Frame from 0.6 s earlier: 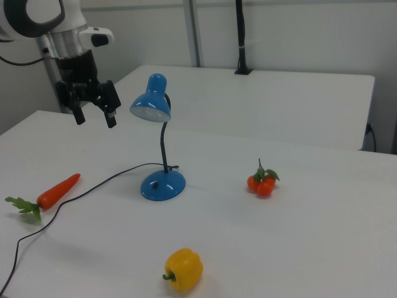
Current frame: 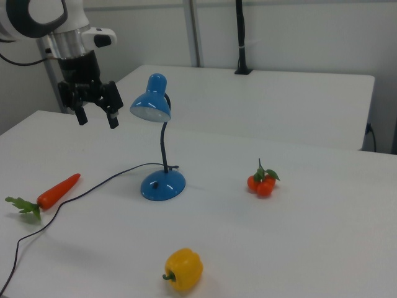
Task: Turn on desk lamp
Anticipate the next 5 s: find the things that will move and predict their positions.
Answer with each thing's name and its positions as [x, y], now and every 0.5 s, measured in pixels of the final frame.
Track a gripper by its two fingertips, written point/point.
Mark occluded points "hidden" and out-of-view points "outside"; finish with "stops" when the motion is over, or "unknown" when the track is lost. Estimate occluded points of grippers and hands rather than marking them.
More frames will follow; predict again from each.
gripper: [115, 127]/[86, 124] [115, 127]/[86, 124] [113, 129]/[89, 126] [102, 131]/[102, 130] [107, 136]/[107, 136] [121, 160]/[121, 160] [136, 184]/[136, 184] [148, 192]/[148, 192] [153, 187]/[153, 187] [156, 183]/[156, 183] [157, 183]/[157, 183]

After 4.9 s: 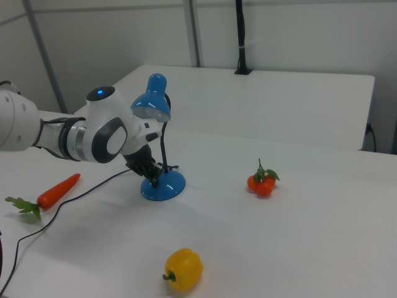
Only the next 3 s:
gripper: [157, 184]/[156, 184] [158, 183]/[158, 183] [158, 182]/[158, 182] [146, 184]/[146, 184] [125, 168]/[125, 168] [108, 139]/[106, 139] [109, 134]/[92, 132]

